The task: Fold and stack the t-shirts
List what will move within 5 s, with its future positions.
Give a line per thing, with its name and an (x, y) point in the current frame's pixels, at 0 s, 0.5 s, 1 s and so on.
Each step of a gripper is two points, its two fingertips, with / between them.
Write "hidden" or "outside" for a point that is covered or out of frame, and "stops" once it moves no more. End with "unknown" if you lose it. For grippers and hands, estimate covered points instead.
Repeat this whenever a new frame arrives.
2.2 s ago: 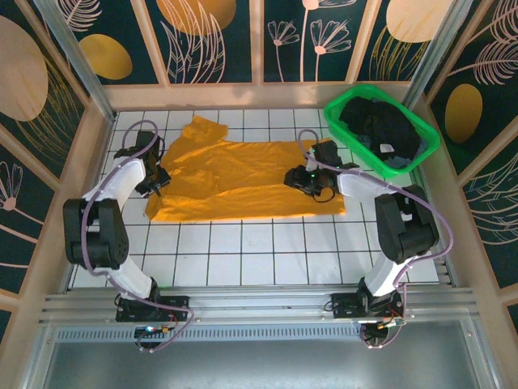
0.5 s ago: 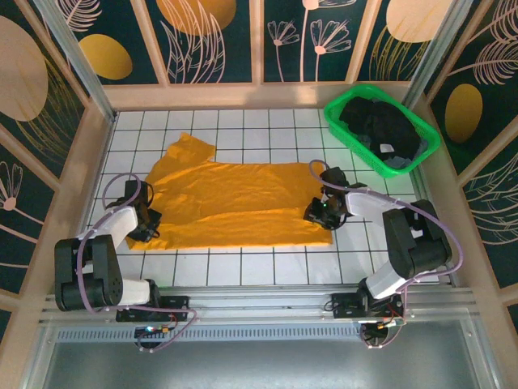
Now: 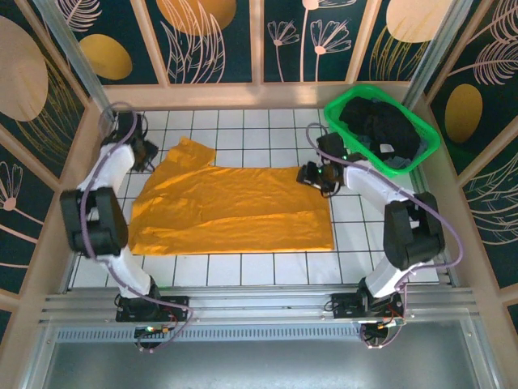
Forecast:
orange t-shirt: (227, 207) (227, 207) (227, 207) (227, 207) (227, 207) (227, 207) (227, 207) (227, 208) (228, 214) (228, 223) (228, 224)
robot's left gripper: (143, 165)/(149, 157) (170, 137)/(178, 132) (175, 144)/(188, 138) (177, 142)/(182, 140) (181, 142)/(182, 142) (184, 135)/(184, 135) (185, 135)/(185, 135) (178, 139)/(179, 139) (153, 172)/(154, 171) (144, 206)/(145, 206) (145, 230)/(145, 230)
robot's right gripper: (301, 181)/(313, 185) (293, 155)/(304, 159) (294, 156)/(305, 161) (295, 164)/(305, 168) (317, 156)/(325, 161) (319, 163)/(326, 166) (323, 166)/(323, 166) (322, 159)/(322, 159) (327, 171)/(327, 171) (329, 196)/(329, 196) (329, 205)/(330, 205)

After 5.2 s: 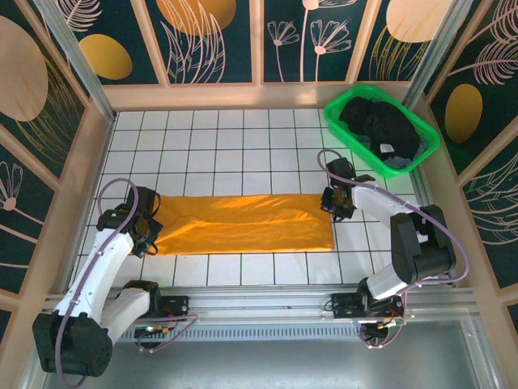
orange t-shirt: (228, 224) (228, 224) (228, 222) (231, 208) (235, 191) stops
robot's left gripper: (146, 239)/(147, 239) (141, 224)/(147, 216) (153, 212)/(155, 209) (134, 212)/(136, 210) (134, 176)/(138, 171) (181, 183)/(188, 178) (187, 190)/(195, 185) (192, 191)/(198, 187) (208, 197)/(209, 197) (214, 208)/(223, 202) (159, 196)/(168, 189)
robot's right gripper: (328, 208)/(333, 210) (325, 205)/(331, 207) (314, 199)/(318, 201) (315, 190)/(318, 192) (313, 164)/(320, 168) (279, 158)/(289, 162) (277, 165)/(288, 169) (276, 165)/(286, 169) (276, 165)/(286, 169) (278, 171)/(288, 175) (260, 175)/(270, 177)

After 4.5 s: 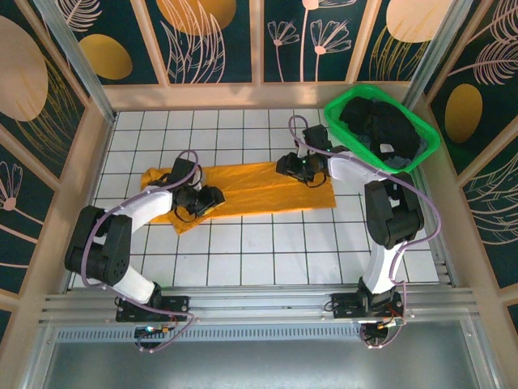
orange t-shirt: (235, 192) (235, 192) (235, 192) (235, 192) (235, 192) (235, 191) (235, 191) (235, 191) (251, 184) (268, 183) (274, 185)
robot's left gripper: (213, 208)/(223, 201) (159, 196)/(167, 189) (159, 199)/(165, 194) (164, 195)/(164, 195) (160, 184)/(160, 184) (158, 176)/(158, 176) (152, 184)/(160, 177) (175, 204)/(179, 199) (182, 194)/(185, 188) (234, 136)/(238, 131) (237, 148)/(244, 140)
robot's right gripper: (278, 171)/(288, 175) (260, 175)/(270, 177) (260, 174)/(270, 177) (261, 174)/(270, 177) (261, 174)/(270, 176) (262, 177)/(272, 179) (277, 176)/(287, 179) (306, 164)/(313, 166) (316, 178)/(323, 180) (297, 229)/(305, 232) (298, 228)/(310, 231)

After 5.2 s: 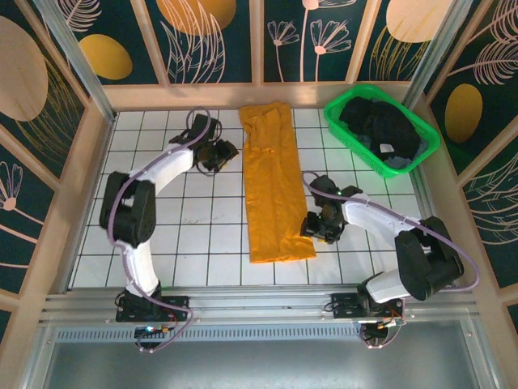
orange t-shirt: (274, 186) (274, 186) (273, 188) (272, 190) (272, 191) (271, 196) (272, 176) (271, 165) stops
robot's left gripper: (227, 163)/(235, 156) (233, 236)/(245, 233) (244, 260)/(257, 260) (240, 262)/(252, 261) (233, 265)/(245, 265) (239, 271)/(239, 271) (244, 223)/(244, 222) (243, 170)/(244, 170) (238, 166)/(249, 161) (231, 211)/(240, 204) (239, 211)/(246, 201)
robot's right gripper: (306, 236)/(318, 239) (311, 250)/(313, 250) (303, 256)/(303, 256) (299, 260)/(299, 260) (298, 261)/(298, 261) (295, 268)/(295, 268) (292, 223)/(292, 223) (295, 169)/(295, 169) (292, 158)/(307, 167) (294, 192)/(308, 201) (292, 199)/(297, 204)

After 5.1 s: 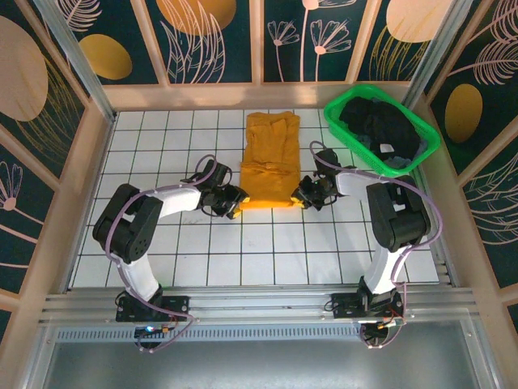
orange t-shirt: (271, 162) (273, 159) (277, 135) (269, 176) (268, 173) (269, 160) (269, 156) (269, 156) (237, 150) (183, 139) (151, 139)
robot's left gripper: (240, 211)/(247, 201) (247, 197)/(248, 197) (251, 141)/(251, 140) (232, 225)/(233, 224) (234, 180)/(234, 180) (244, 132)/(245, 131) (230, 154)/(237, 143) (269, 192)/(276, 175) (285, 180)/(287, 172) (218, 153)/(218, 153) (167, 154)/(167, 153)
robot's right gripper: (293, 200)/(295, 202) (295, 204)/(296, 205) (302, 150)/(302, 150) (291, 221)/(292, 221) (293, 187)/(293, 187) (296, 137)/(297, 139) (301, 130)/(310, 140) (297, 174)/(306, 183) (308, 160)/(316, 170) (310, 160)/(318, 170) (306, 160)/(314, 170)

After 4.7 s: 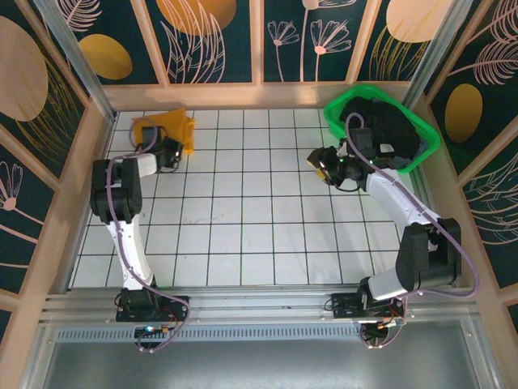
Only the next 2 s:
orange t-shirt: (162, 135) (151, 139) stops
robot's left gripper: (183, 150)/(183, 149) (164, 160)/(170, 149) (146, 146)/(163, 123) (127, 203)/(154, 190) (129, 183)/(157, 173)
robot's right gripper: (309, 161)/(316, 171) (301, 148)/(309, 159) (321, 126)/(337, 144) (357, 176)/(384, 188) (358, 174)/(385, 182)

